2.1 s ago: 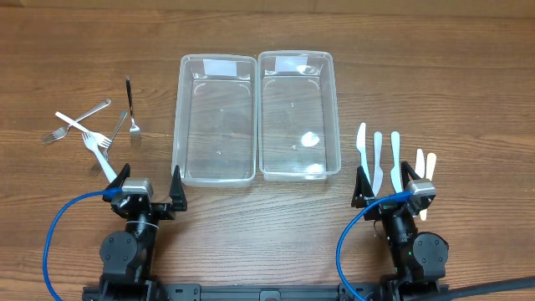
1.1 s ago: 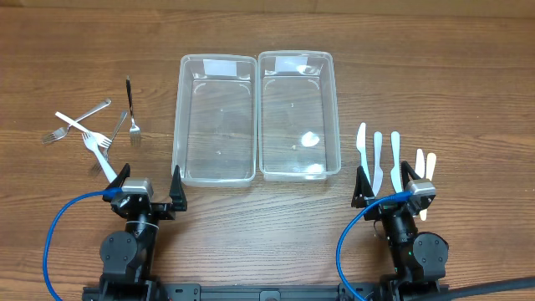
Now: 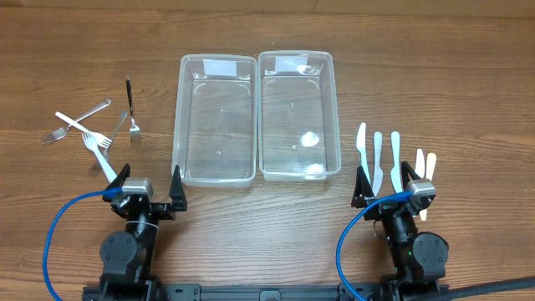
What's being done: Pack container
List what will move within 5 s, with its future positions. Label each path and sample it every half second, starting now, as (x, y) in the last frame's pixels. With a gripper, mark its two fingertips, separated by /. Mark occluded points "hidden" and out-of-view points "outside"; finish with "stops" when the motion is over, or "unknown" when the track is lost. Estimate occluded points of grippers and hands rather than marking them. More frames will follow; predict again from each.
robot's left gripper: (129, 166)/(175, 167) (129, 166)/(175, 167) (129, 166)/(175, 167) (129, 166)/(175, 167) (130, 171)/(175, 170) (90, 170)/(144, 161) (53, 157)/(101, 129) (53, 146)/(81, 114) (72, 149)/(97, 121) (73, 144)/(86, 129) (70, 143)/(82, 129)
robot's right gripper: (361, 169)/(402, 164) (361, 169)/(402, 164) (361, 169)/(402, 164) (361, 169)/(402, 164) (360, 170)/(398, 168) (371, 137)/(414, 144) (363, 140)/(406, 147) (361, 144)/(404, 149) stops

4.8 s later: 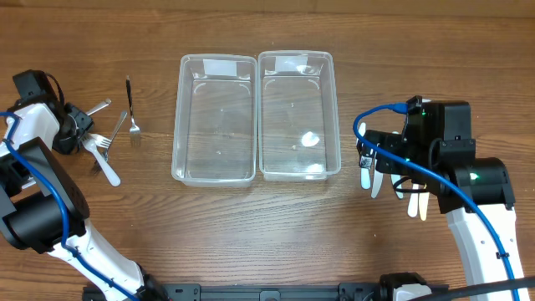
white plastic fork: (84, 130) (84, 130) (83, 132) (87, 113) (141, 87) (203, 99) (229, 124) (232, 130) stops
robot's left gripper: (73, 142)/(84, 128) (70, 145)/(82, 129) (76, 137)/(80, 133) (82, 111)/(82, 111) (117, 77)/(117, 77) (223, 79)/(223, 79) (219, 115)/(235, 116) (131, 91)/(168, 82) (69, 107)/(110, 91) (125, 107)/(159, 98) (129, 115)/(161, 108)
robot's right gripper: (360, 145)/(403, 150) (360, 147)/(403, 152) (360, 147)/(402, 152) (360, 147)/(402, 152) (362, 138)/(405, 143) (376, 137)/(422, 145) stops

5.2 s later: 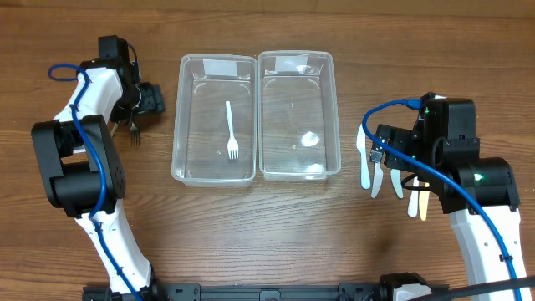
metal fork with dark handle: (132, 113) (140, 111) (139, 100) (185, 104) (218, 121) (219, 130) stops
silver metal fork: hidden hidden hidden (79, 118) (79, 118) (79, 118) (79, 118) (79, 118) (80, 119) (85, 121) (90, 120)
robot's left gripper: (130, 114)/(157, 107) (137, 113)/(143, 112) (139, 118)/(139, 118) (191, 75)/(191, 75) (209, 121)/(226, 122) (114, 85)/(149, 75) (51, 77)/(96, 93) (66, 101)/(99, 119) (73, 116)/(99, 129) (76, 127)/(85, 131) (82, 127)/(83, 127)

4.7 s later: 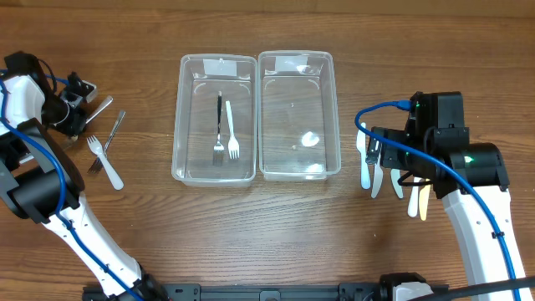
silver metal fork: (88, 122) (92, 118) (160, 85) (221, 130) (226, 135) stops
robot's left gripper: (80, 128)/(84, 129) (88, 125)/(88, 125) (156, 79)/(156, 79) (221, 113)/(221, 113) (202, 124)/(231, 123) (49, 120)/(97, 95) (55, 157)/(91, 131) (73, 158)/(106, 135) (78, 157)/(110, 134) (80, 161)/(108, 134) (77, 158)/(105, 131)

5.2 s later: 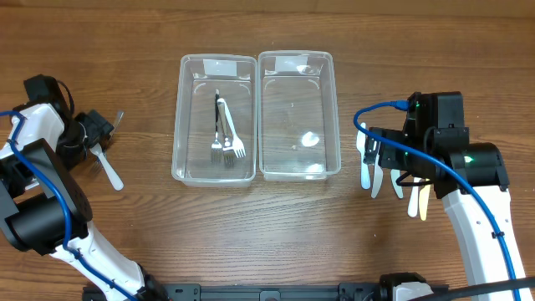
bluish-white plastic fork: (104, 161) (103, 164) (101, 163) (115, 156) (159, 146) (202, 135) stops
robot's left gripper: (78, 161)/(106, 134) (85, 162)/(100, 148) (89, 157)/(95, 152) (91, 107)/(99, 103) (204, 98)/(211, 99) (187, 94)/(229, 101) (78, 102)/(124, 105) (99, 138)/(135, 141) (90, 149)/(127, 148) (97, 146)/(126, 145) (112, 145)/(113, 145)

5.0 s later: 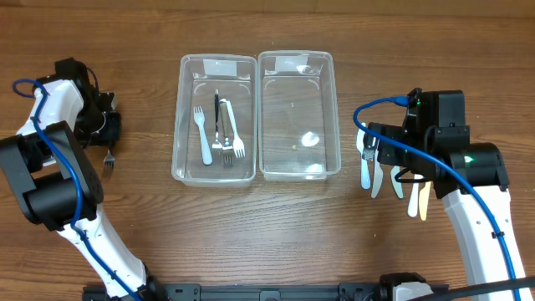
silver metal fork: (110, 143) (125, 121) (174, 116) (208, 122) (215, 128) (222, 134) stops
robot's left gripper: (112, 145)/(113, 145) (113, 139)/(113, 139) (193, 104)/(194, 104) (196, 111)/(218, 117) (68, 98)/(130, 94) (58, 111)/(118, 103) (64, 107)/(122, 99) stops
robot's right gripper: (366, 139)/(410, 145) (366, 133)/(410, 139) (366, 133)/(410, 139) (366, 135)/(410, 141) (362, 130)/(406, 136) (411, 133)/(449, 151) (417, 145)/(453, 164) (395, 142)/(432, 153) (388, 137)/(425, 147) (381, 150)/(415, 159) (386, 155)/(408, 161)

